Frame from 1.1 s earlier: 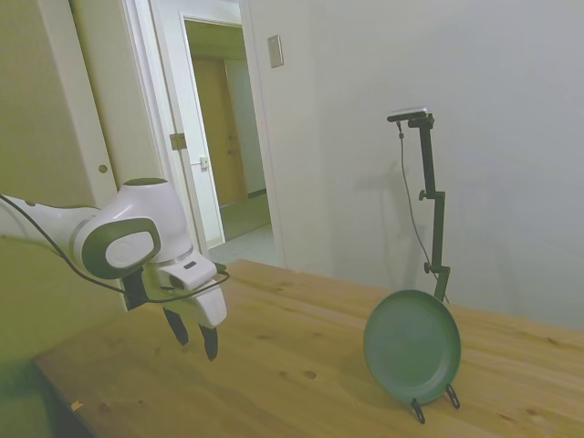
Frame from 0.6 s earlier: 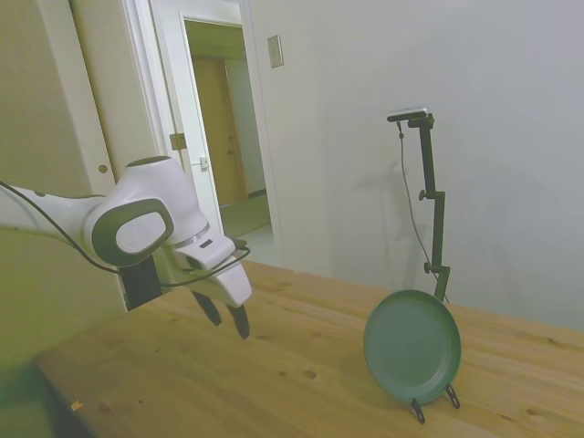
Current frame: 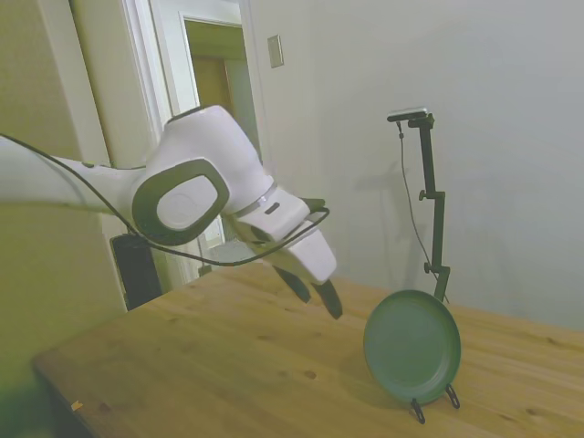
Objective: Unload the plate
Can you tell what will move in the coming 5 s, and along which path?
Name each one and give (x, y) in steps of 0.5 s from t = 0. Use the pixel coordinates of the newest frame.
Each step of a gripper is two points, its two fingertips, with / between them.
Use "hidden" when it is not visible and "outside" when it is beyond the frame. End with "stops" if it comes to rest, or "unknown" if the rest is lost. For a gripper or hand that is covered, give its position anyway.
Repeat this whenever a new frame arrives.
green plate: (412, 347) (412, 347) (412, 347) (412, 347) (412, 347) (412, 347) (412, 347) (412, 347) (416, 344) (410, 314) (384, 271)
gripper: (330, 312)/(301, 298) (384, 313)/(350, 297) (418, 303)/(381, 281) (404, 300)/(370, 274) (414, 311)/(381, 284) (400, 302)/(369, 274) (398, 309)/(371, 284) (389, 308)/(378, 298) (387, 305)/(387, 304) (385, 278)/(385, 278) (349, 221)/(349, 221)

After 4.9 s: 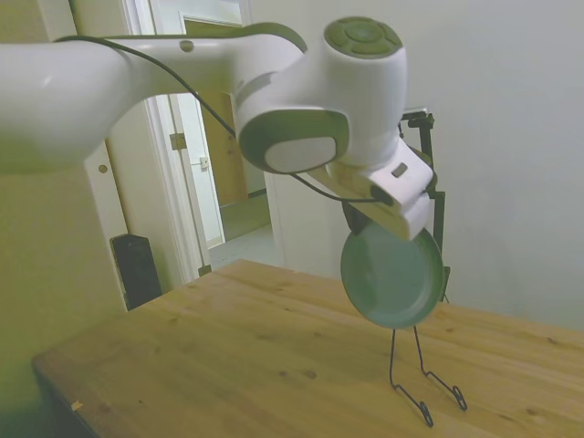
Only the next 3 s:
green plate: (392, 271) (363, 271) (389, 308) (408, 329) (420, 335) (424, 338) (424, 338)
gripper: (362, 233)/(362, 233) (338, 234)/(338, 234) (364, 280)/(364, 280) (385, 303)/(385, 303) (395, 306)/(395, 306) (401, 308)/(394, 303) (369, 238)/(356, 232)

